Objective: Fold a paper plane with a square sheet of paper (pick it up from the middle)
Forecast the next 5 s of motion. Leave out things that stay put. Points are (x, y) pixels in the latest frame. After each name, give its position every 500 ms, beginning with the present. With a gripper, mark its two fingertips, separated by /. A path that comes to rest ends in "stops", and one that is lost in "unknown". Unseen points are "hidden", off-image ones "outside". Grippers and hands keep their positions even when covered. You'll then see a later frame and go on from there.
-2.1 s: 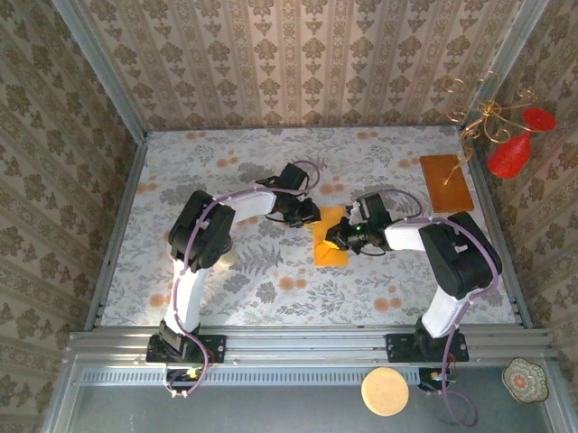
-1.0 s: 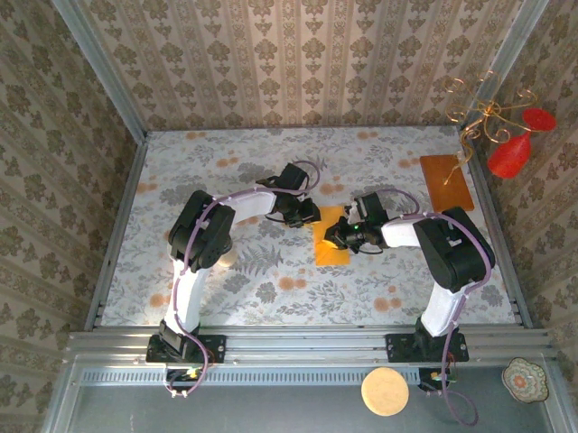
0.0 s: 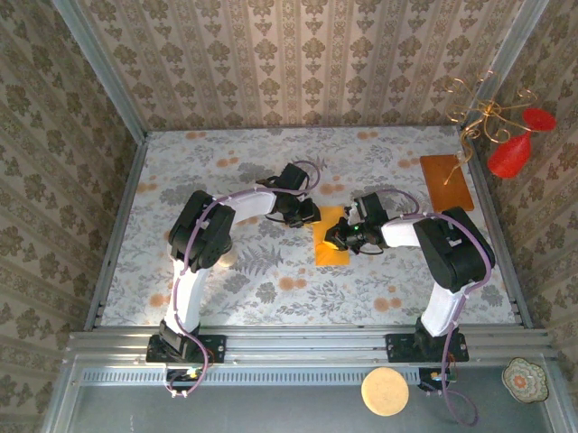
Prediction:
robot's left gripper: (313, 223)/(318, 221) (313, 223)/(318, 221) (311, 224)/(317, 222) (302, 228)/(307, 226) (312, 236)/(315, 235) (318, 237)/(318, 237) (317, 234)/(318, 234) stops
robot's right gripper: (324, 240)/(325, 240) (325, 240)/(325, 241) (324, 239)/(326, 240) (320, 233)/(326, 239) (320, 233)/(326, 238) (326, 238)/(327, 238) (326, 238)/(327, 238) (327, 236)/(328, 238) (332, 227)/(335, 229) (334, 234)/(337, 235) (335, 236)/(338, 238)

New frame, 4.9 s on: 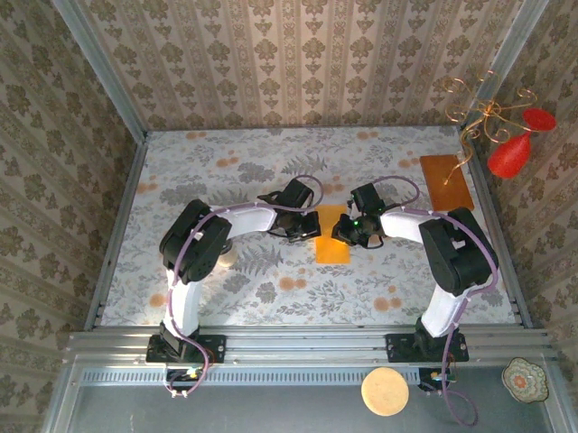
robot's left gripper: (318, 235)/(318, 235) (321, 240)/(324, 239) (323, 250)/(326, 249) (323, 254)/(326, 254) (319, 257)/(322, 256) (318, 257)/(320, 256) (317, 257)/(319, 257) (316, 258)/(317, 258) (316, 258)/(317, 258) (316, 258)/(317, 258) (310, 247)/(312, 246)

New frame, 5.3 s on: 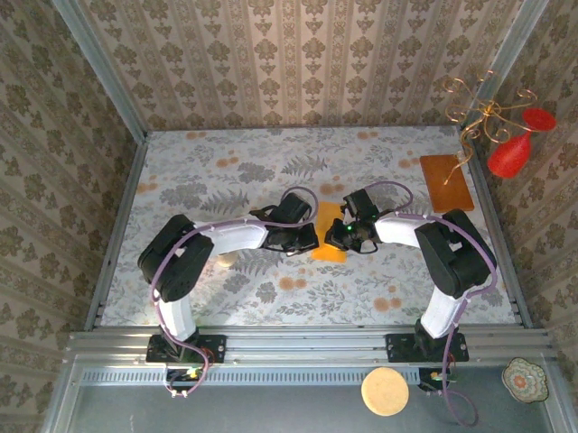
robot's left gripper: (314, 246)/(316, 246) (314, 252)/(316, 251) (313, 252)/(314, 251) (312, 252)/(314, 252) (312, 253)/(314, 252) (312, 252)/(314, 251) (310, 252)/(311, 251) (313, 247)/(315, 247) (323, 241)/(324, 241) (320, 246)/(321, 246) (309, 258)/(310, 258)
robot's right gripper: (328, 241)/(330, 242) (328, 241)/(329, 242) (334, 237)/(336, 238) (353, 221)/(355, 221) (330, 238)/(331, 238) (344, 230)/(344, 230) (337, 226)/(338, 226) (330, 236)/(331, 236) stops

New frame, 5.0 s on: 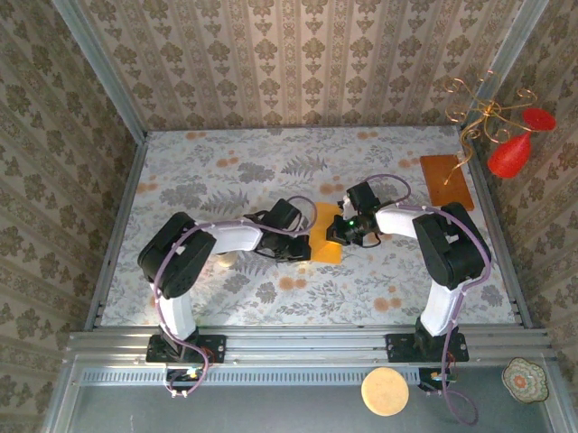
orange sheet of paper: (326, 233) (328, 233) (329, 234) (329, 234) (329, 234) (329, 232) (317, 206) (308, 185) (309, 185) (311, 186) (301, 198)
robot's left gripper: (308, 259)/(309, 259) (304, 246)/(308, 246) (314, 232)/(319, 230) (312, 232)/(317, 230) (312, 232)/(317, 230) (307, 231)/(313, 228) (286, 207)/(301, 196) (295, 199)/(304, 190) (299, 193)/(304, 188) (298, 189)/(300, 188) (283, 191)/(285, 191)
robot's right gripper: (330, 239)/(330, 239) (330, 226)/(337, 229) (339, 234)/(348, 242) (336, 234)/(343, 240) (331, 235)/(336, 239) (326, 234)/(327, 234) (316, 200)/(317, 200) (308, 187)/(309, 188) (311, 185)/(311, 186) (318, 185)/(320, 189) (349, 186)/(361, 193)

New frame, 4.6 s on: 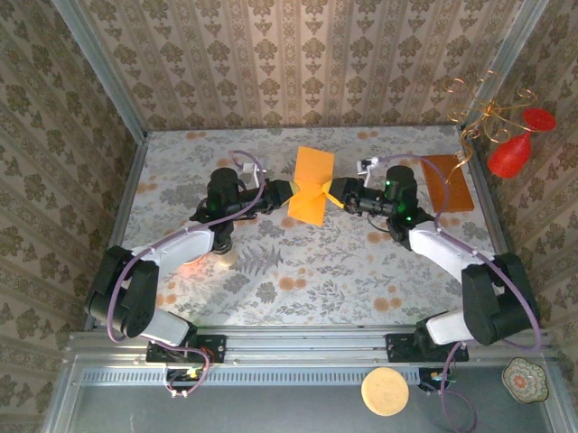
orange sheet of paper: (311, 186) (299, 200) (287, 215) (287, 218) (286, 222) (287, 224) (305, 240) stops
robot's left gripper: (298, 190)/(299, 189) (282, 189)/(284, 189) (284, 210)/(286, 211) (296, 225)/(308, 228) (247, 210)/(272, 204) (238, 214)/(267, 205) (256, 218)/(284, 211) (275, 238)/(298, 229) (286, 252)/(298, 246) (289, 256)/(298, 251) (297, 252)/(304, 247)
robot's right gripper: (324, 185)/(327, 190) (352, 188)/(365, 194) (370, 195)/(385, 203) (370, 201)/(385, 210) (301, 228)/(314, 231) (286, 239)/(296, 240) (310, 257)/(320, 254) (314, 235)/(322, 237) (315, 243)/(321, 245) stops

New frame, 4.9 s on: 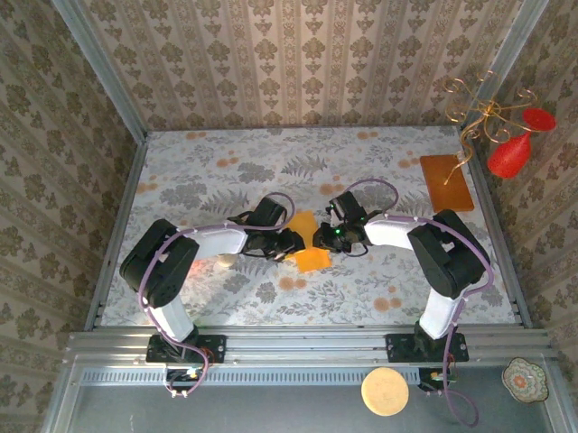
orange sheet of paper: (306, 242) (305, 239) (304, 237) (299, 233) (293, 229) (293, 228) (293, 229) (294, 231) (296, 234) (299, 238) (302, 242)
robot's left gripper: (295, 253)/(303, 249) (296, 251)/(302, 247) (299, 246)/(299, 246) (290, 240)/(290, 239) (288, 235)/(289, 234) (289, 235)/(289, 235) (289, 235)/(289, 235) (291, 236)/(292, 234) (277, 230)/(283, 223) (292, 232)/(296, 229) (296, 233)/(299, 232)
robot's right gripper: (315, 244)/(321, 245) (315, 243)/(320, 245) (313, 240)/(322, 243) (308, 229)/(326, 225) (298, 254)/(316, 236) (299, 260)/(312, 241) (299, 251)/(306, 240) (300, 250)/(301, 248) (305, 257)/(305, 256) (302, 261)/(303, 261) (305, 257)/(305, 257)

